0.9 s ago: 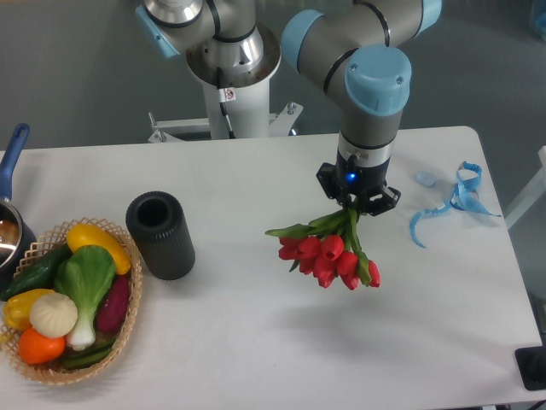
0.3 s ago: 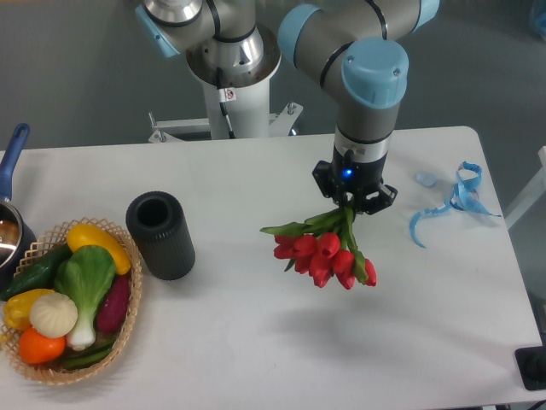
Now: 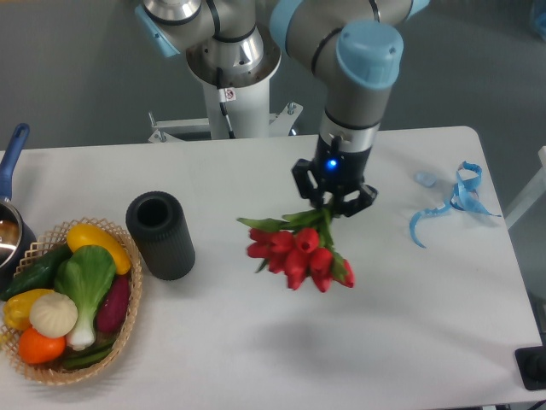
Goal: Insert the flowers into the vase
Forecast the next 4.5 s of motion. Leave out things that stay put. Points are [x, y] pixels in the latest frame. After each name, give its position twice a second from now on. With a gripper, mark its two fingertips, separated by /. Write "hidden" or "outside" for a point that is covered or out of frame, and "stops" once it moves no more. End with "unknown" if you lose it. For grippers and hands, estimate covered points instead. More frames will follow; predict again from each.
red tulip bouquet: [304, 243] [236, 215] [164, 149] [122, 125] [115, 137] [127, 167] [144, 184] [132, 191] [125, 193] [125, 193]
gripper: [324, 218]/[324, 218] [247, 220]/[247, 220] [165, 176]/[165, 176] [123, 161]/[123, 161] [110, 171]/[110, 171] [128, 201]/[119, 184] [156, 217]/[132, 176] [175, 219]/[150, 182] [253, 211]/[216, 181] [361, 206]/[319, 186]

